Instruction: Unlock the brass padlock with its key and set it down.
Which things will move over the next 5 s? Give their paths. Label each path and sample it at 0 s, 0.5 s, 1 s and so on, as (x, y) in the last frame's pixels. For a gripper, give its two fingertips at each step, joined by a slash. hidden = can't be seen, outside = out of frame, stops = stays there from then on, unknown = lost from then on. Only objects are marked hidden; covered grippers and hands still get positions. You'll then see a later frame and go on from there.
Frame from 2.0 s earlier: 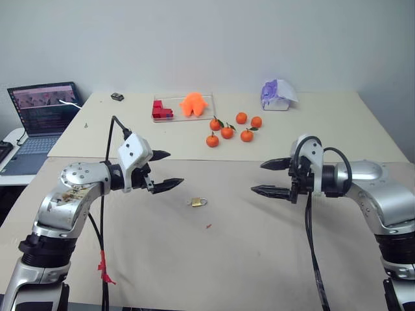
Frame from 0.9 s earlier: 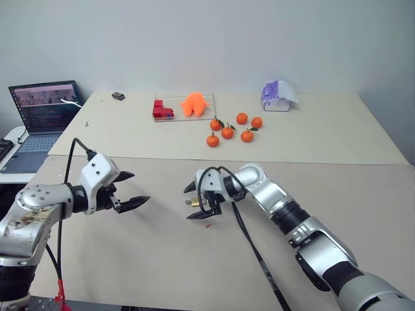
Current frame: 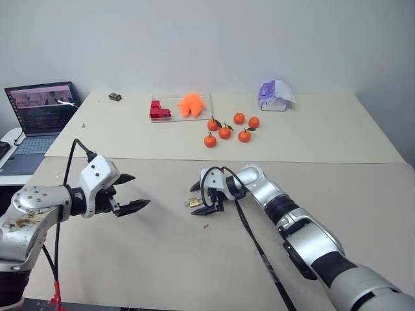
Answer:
brass padlock: (198, 202) (199, 203) (211, 196) (235, 190) (244, 178) (248, 171) (244, 171) (248, 172) (245, 173) (245, 172) (248, 171)
small silver key: (188, 203) (189, 204) (200, 195) (225, 186) (231, 176) (234, 169) (230, 168) (234, 168) stops
left gripper: (136, 178)/(150, 201) (144, 173)/(159, 196) (176, 168)/(190, 190) (202, 170)/(213, 190) (209, 161)/(220, 172) (218, 172)/(225, 176) (221, 168)/(228, 172) (223, 170)/(230, 174) (229, 169)/(232, 171) (231, 169)/(233, 170) (233, 168)/(235, 170)
right gripper: (189, 190)/(191, 213) (192, 196)/(192, 211) (206, 190)/(204, 201) (231, 183)/(228, 194) (238, 172)/(235, 183) (241, 163)/(239, 178) (238, 163)/(235, 178) (242, 163)/(238, 178) (239, 164)/(235, 179) (239, 163)/(235, 178) (242, 162)/(238, 177)

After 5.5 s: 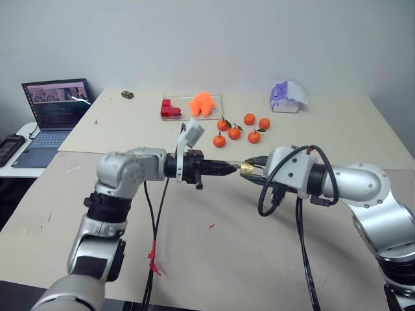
brass padlock: (250, 169) (246, 171) (244, 174) (244, 176) (243, 178) (248, 172) (247, 168) (244, 167) stops
small silver key: (237, 167) (232, 168) (230, 171) (229, 173) (228, 174) (234, 168) (232, 164) (229, 162) stops
left gripper: (235, 168)/(237, 169) (228, 158)/(232, 154) (233, 168)/(240, 162) (234, 172)/(241, 166) (233, 173)/(239, 167) (231, 170)/(234, 168) (233, 171)/(237, 170) (235, 170)/(240, 170) stops
right gripper: (244, 161)/(240, 175) (240, 162)/(236, 177) (238, 165)/(234, 180) (237, 167)/(233, 182) (236, 168)/(232, 183) (242, 163)/(238, 178) (240, 160)/(236, 174) (236, 158)/(233, 173) stops

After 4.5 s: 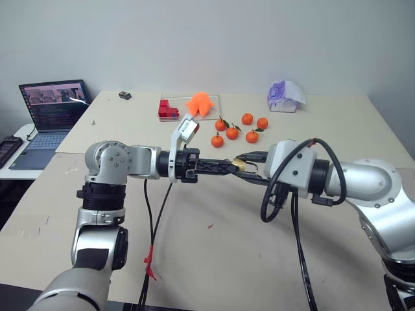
brass padlock: (243, 166) (244, 167) (243, 168) (242, 169) (241, 169) (241, 169) (239, 168) (236, 167) (235, 166) (233, 165) (233, 182)
small silver key: (228, 161) (229, 162) (228, 165) (228, 165) (227, 165) (226, 166) (224, 166) (222, 165) (220, 165) (219, 165) (220, 182)
left gripper: (233, 170)/(239, 168) (235, 170)/(241, 168) (240, 168)/(244, 165) (240, 169)/(245, 165) (240, 169)/(244, 166) (239, 169)/(243, 166) (237, 169)/(241, 166) (234, 169)/(237, 165) (233, 168)/(237, 165) (232, 168)/(235, 165) (232, 184)/(235, 181)
right gripper: (235, 157)/(232, 172) (236, 157)/(232, 173) (235, 159)/(230, 174) (239, 162)/(235, 174) (243, 167)/(241, 175) (248, 172)/(246, 175) (247, 171)/(246, 174) (246, 169)/(245, 173) (248, 164)/(247, 167) (254, 160)/(252, 163) (255, 160)/(251, 175)

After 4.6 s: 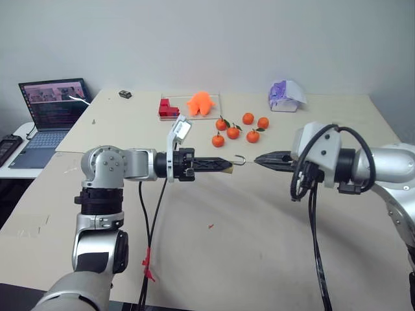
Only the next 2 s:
brass padlock: (231, 165) (233, 186) (235, 208) (232, 222) (228, 232)
small silver key: (217, 165) (220, 186) (223, 208) (222, 224) (217, 235)
left gripper: (230, 168)/(233, 165) (232, 188)/(236, 185) (235, 208)/(239, 206) (216, 204)/(223, 210) (187, 189)/(193, 211)
right gripper: (255, 158)/(254, 161) (255, 161)/(250, 178) (255, 163)/(247, 196) (257, 170)/(249, 204) (261, 181)/(254, 213)

